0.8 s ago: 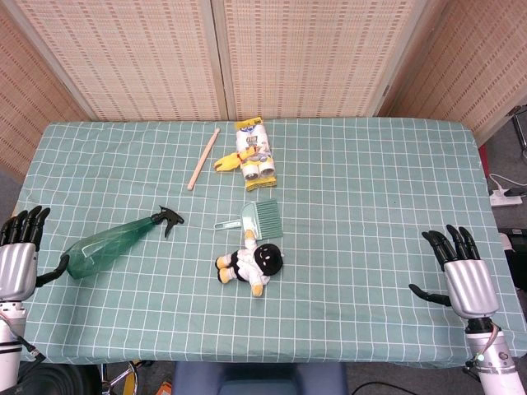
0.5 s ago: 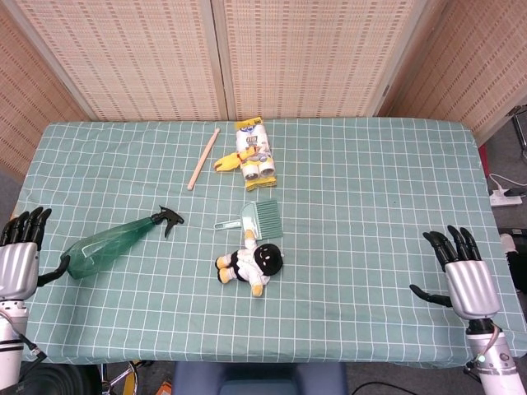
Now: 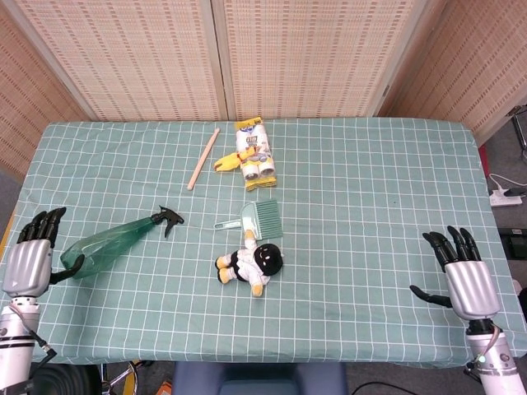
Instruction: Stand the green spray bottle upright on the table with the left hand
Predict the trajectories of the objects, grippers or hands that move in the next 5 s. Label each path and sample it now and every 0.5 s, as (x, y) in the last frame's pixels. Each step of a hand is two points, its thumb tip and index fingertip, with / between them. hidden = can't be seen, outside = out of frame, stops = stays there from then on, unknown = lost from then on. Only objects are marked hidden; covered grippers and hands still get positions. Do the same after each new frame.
green spray bottle: (116, 243) (116, 243) (116, 243) (116, 243) (116, 243) (119, 240) (128, 200) (123, 161) (118, 151) (136, 161) (150, 168)
left robot hand: (82, 256)/(64, 209) (140, 255)/(137, 210) (152, 222)/(145, 192) (152, 230)/(147, 206) (145, 232)/(135, 205) (146, 229)/(134, 201) (148, 192)/(134, 171) (127, 143)/(103, 126) (111, 133)/(86, 120) (129, 144)/(108, 129) (142, 154)/(124, 138)
right robot hand: (411, 286)/(423, 234) (408, 288)/(421, 235) (405, 288)/(416, 235) (403, 287)/(414, 235) (403, 287)/(414, 235) (403, 287)/(414, 235) (404, 287)/(415, 235) (403, 286)/(413, 235) (406, 285)/(416, 236) stops

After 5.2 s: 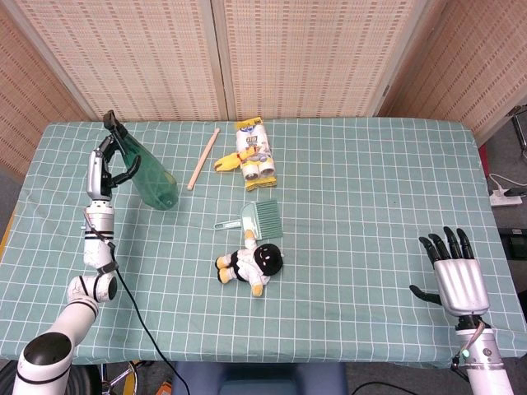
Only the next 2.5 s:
green spray bottle: (147, 170) (146, 192) (151, 204) (154, 215) stops
left robot hand: (138, 156)/(120, 142) (137, 183)/(119, 162) (145, 194)/(131, 166) (150, 209)/(150, 176) (144, 216)/(144, 179) (112, 217)/(108, 184)
right robot hand: (411, 286)/(420, 239) (412, 286)/(421, 239) (410, 287)/(419, 239) (409, 286)/(418, 238) (407, 285)/(415, 236) (400, 286)/(407, 236)

